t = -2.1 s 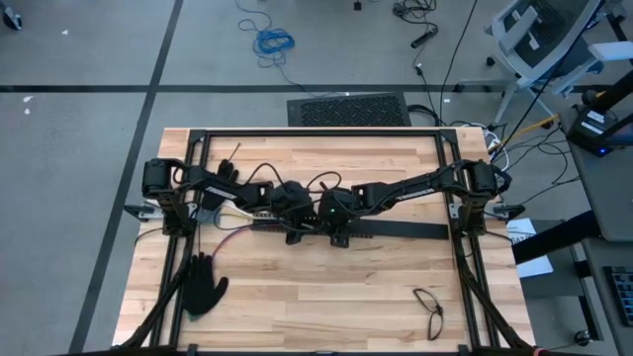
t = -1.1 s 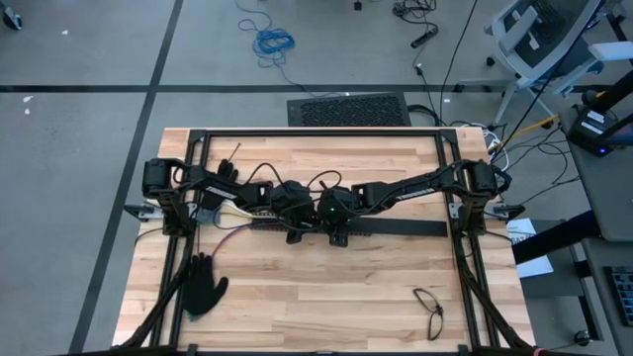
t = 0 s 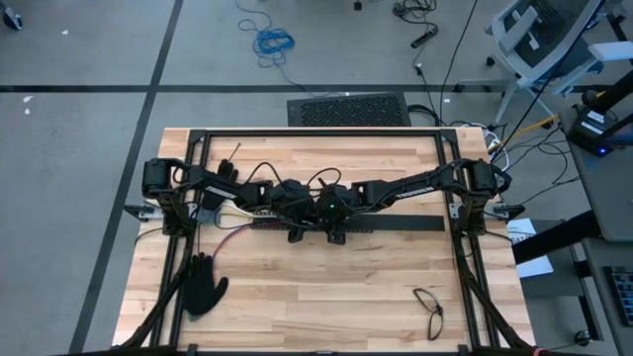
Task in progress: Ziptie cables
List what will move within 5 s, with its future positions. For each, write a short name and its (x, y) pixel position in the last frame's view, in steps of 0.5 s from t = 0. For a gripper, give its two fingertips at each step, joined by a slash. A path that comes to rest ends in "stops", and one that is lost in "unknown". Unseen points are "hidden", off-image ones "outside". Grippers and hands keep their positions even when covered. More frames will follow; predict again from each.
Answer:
robot's left gripper: (319, 215)/(318, 229) (318, 211)/(318, 231) (311, 202)/(308, 225) (295, 194)/(295, 217) (295, 204)/(293, 227) (298, 207)/(297, 229) (299, 207)/(298, 230) (306, 213)/(304, 234) (309, 212)/(306, 234) (310, 213)/(309, 231) (310, 212)/(310, 230)

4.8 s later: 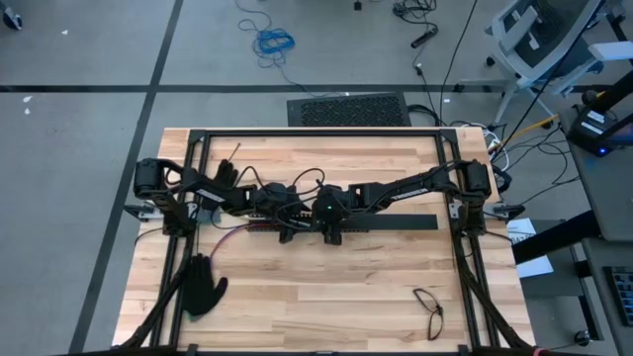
robot's left gripper: (311, 212)/(310, 230) (310, 213)/(310, 229) (312, 214)/(312, 230) (312, 216)/(312, 228) (313, 216)/(312, 229) (313, 215)/(312, 228) (312, 212)/(313, 231) (309, 201)/(307, 224) (286, 204)/(284, 227) (290, 206)/(291, 227) (295, 209)/(294, 231)

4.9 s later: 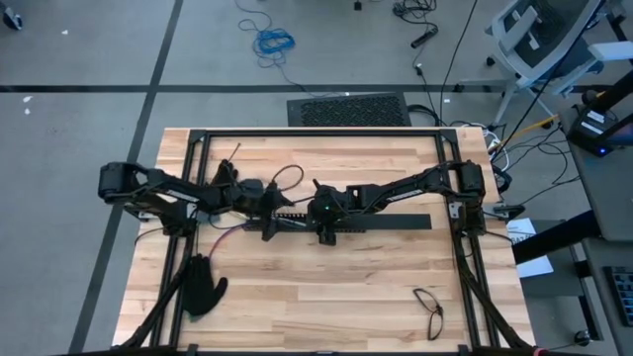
robot's left gripper: (295, 206)/(295, 227) (301, 210)/(299, 233) (302, 208)/(300, 231) (303, 209)/(302, 229) stops

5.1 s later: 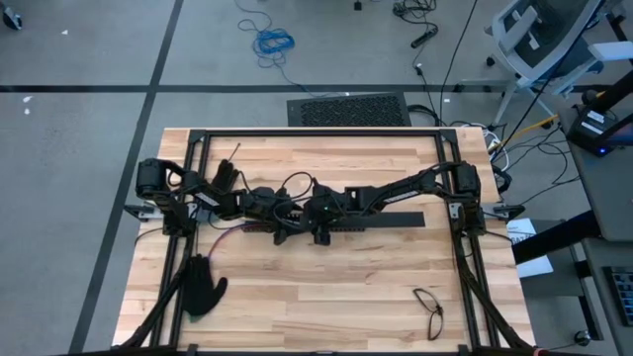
robot's left gripper: (303, 212)/(304, 233) (302, 199)/(302, 222) (290, 205)/(288, 229) (296, 215)/(293, 237) (297, 209)/(295, 232) (300, 209)/(299, 231) stops

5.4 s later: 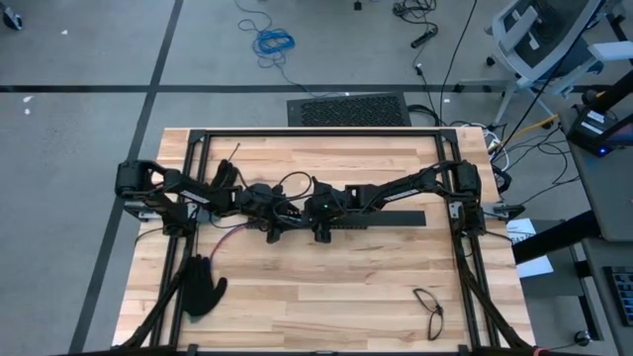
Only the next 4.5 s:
black slotted cable duct: (307, 220) (307, 219) (307, 219) (307, 219) (306, 219) (306, 218) (306, 218) (310, 219) (316, 219) (321, 220)
white and yellow cables: (247, 216) (247, 216) (247, 216) (247, 216) (247, 216) (247, 216) (248, 216) (250, 216) (255, 216) (260, 216)
robot's left gripper: (298, 211)/(298, 228) (298, 212)/(298, 226) (298, 212)/(298, 225) (298, 211)/(298, 225) (298, 211)/(298, 225) (298, 210)/(298, 228) (288, 210)/(288, 232) (284, 200)/(283, 224) (291, 198)/(291, 222) (297, 205)/(297, 228)
robot's right gripper: (306, 224)/(307, 209) (306, 224)/(307, 209) (302, 223)/(303, 208) (300, 222)/(301, 208) (299, 223)/(301, 209) (299, 223)/(300, 208) (302, 224)/(302, 209) (309, 225)/(308, 211) (321, 227)/(321, 213) (323, 228)/(323, 213)

